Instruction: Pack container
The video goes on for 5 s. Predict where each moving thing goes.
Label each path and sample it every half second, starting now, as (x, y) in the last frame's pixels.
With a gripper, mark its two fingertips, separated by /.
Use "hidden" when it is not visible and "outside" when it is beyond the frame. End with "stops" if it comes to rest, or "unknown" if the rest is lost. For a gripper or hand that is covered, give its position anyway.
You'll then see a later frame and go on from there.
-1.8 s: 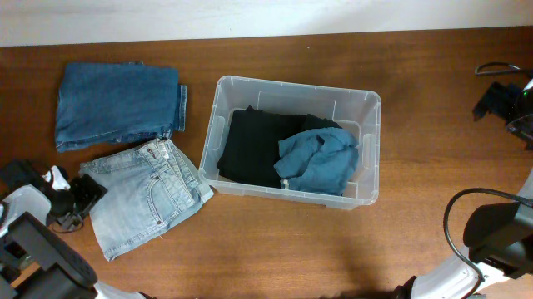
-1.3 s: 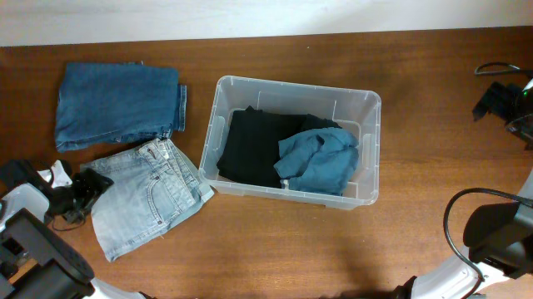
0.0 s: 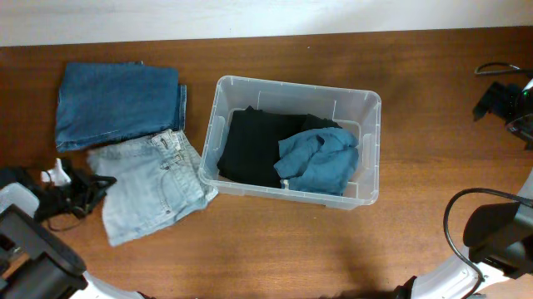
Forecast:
light blue folded jeans: (148, 184) (90, 136) (129, 112) (246, 116) (327, 109) (351, 124) (354, 116) (346, 126) (321, 135) (296, 139) (276, 141)
clear plastic bin: (291, 140) (291, 140) (291, 140) (291, 140) (291, 140) (291, 140) (291, 140) (291, 140) (291, 140) (291, 140) (280, 139)
black folded garment: (273, 148) (273, 148) (273, 148) (273, 148) (273, 148) (273, 148) (273, 148) (273, 148) (273, 148) (273, 148) (263, 146)
crumpled blue shirt: (318, 160) (318, 160) (318, 160) (318, 160) (318, 160) (318, 160) (318, 160) (318, 160) (318, 160) (318, 160) (308, 159)
robot's left gripper: (115, 182)/(116, 180) (60, 130)/(62, 128) (119, 126)/(122, 127) (235, 110)/(237, 111) (323, 105)/(325, 106) (361, 106)/(362, 107) (360, 103)/(361, 104) (362, 104)/(364, 104) (329, 106)/(331, 105) (265, 119)/(272, 117) (220, 123)/(246, 121)

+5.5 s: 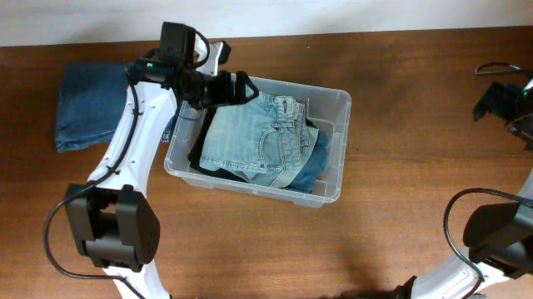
robot's left gripper: (224, 96)/(257, 92) (206, 107)/(241, 108) (243, 152)/(243, 152) (245, 141)/(245, 141) (223, 137)/(223, 137) (230, 122)/(230, 122) (271, 141)/(271, 141) (284, 140)/(284, 140) (293, 167)/(293, 167) (292, 133)/(300, 136) (184, 89)/(215, 96)

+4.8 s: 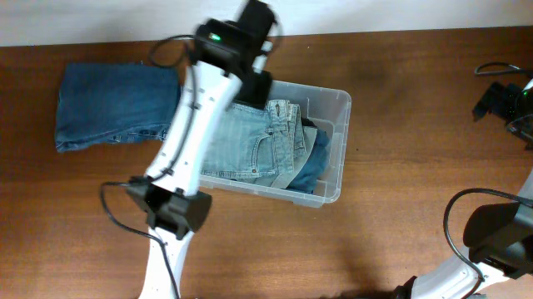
light blue folded jeans: (254, 138) (254, 138) (254, 138) (254, 138) (254, 137) (253, 135) (256, 130) (259, 124) stops
clear plastic bin: (260, 136) (260, 136) (260, 136) (260, 136) (260, 136) (260, 133) (264, 127) (268, 121) stops
black folded garment: (245, 143) (245, 143) (245, 143) (245, 143) (245, 142) (245, 140) (249, 135) (252, 130) stops
crumpled blue shirt: (290, 158) (290, 158) (290, 158) (290, 158) (290, 157) (291, 153) (294, 144) (298, 135) stops
robot's left gripper: (225, 94)/(255, 101) (159, 91)/(189, 96) (174, 112)/(196, 117) (174, 118)/(194, 122) (181, 119)/(184, 119) (181, 120)/(184, 120) (181, 120)/(184, 119) (185, 117)/(188, 117) (185, 118)/(201, 116) (144, 103)/(180, 96) (95, 86)/(95, 86)

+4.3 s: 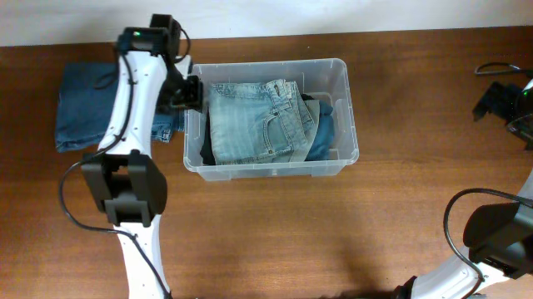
dark blue folded jeans: (119, 104) (119, 106) (120, 108) (119, 113) (117, 124) (117, 124) (117, 124) (117, 123) (114, 118) (46, 81) (179, 33)
robot's left gripper: (174, 111)/(200, 108) (99, 99)/(120, 90) (102, 99)/(102, 99) (110, 130)/(110, 130) (87, 132)/(111, 117) (37, 145)/(66, 123) (61, 150)/(85, 131) (71, 144)/(84, 133) (73, 136)/(74, 135) (22, 71)/(23, 69) (149, 3)/(151, 3)

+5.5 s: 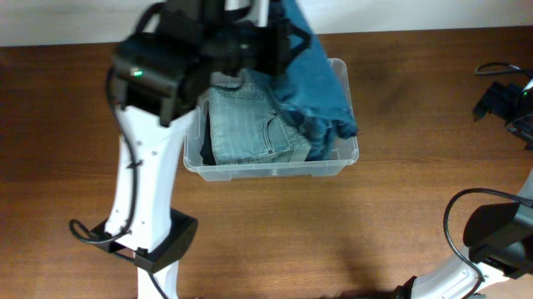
dark blue folded jeans: (306, 75) (326, 84) (346, 94) (332, 102) (309, 111) (282, 115) (265, 116) stops
robot's left gripper: (305, 44)/(307, 45) (347, 34)/(350, 35) (364, 61)/(366, 62) (305, 65)/(308, 65) (273, 105)/(275, 106) (219, 102)/(221, 102) (202, 99)/(231, 94) (196, 72)/(227, 71) (227, 74)/(240, 77) (225, 108)/(225, 108) (223, 71)/(223, 71)

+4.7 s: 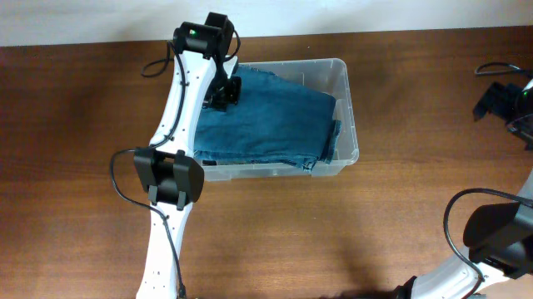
robot's left gripper: (225, 108)/(225, 108) (223, 57)/(223, 57) (226, 76)/(226, 76) (228, 85)/(228, 85) (275, 89)/(275, 89) (310, 166)/(310, 166) (307, 144)/(307, 144) (237, 123)/(237, 123) (237, 133)/(237, 133) (284, 105)/(284, 105) (288, 112)/(288, 112)

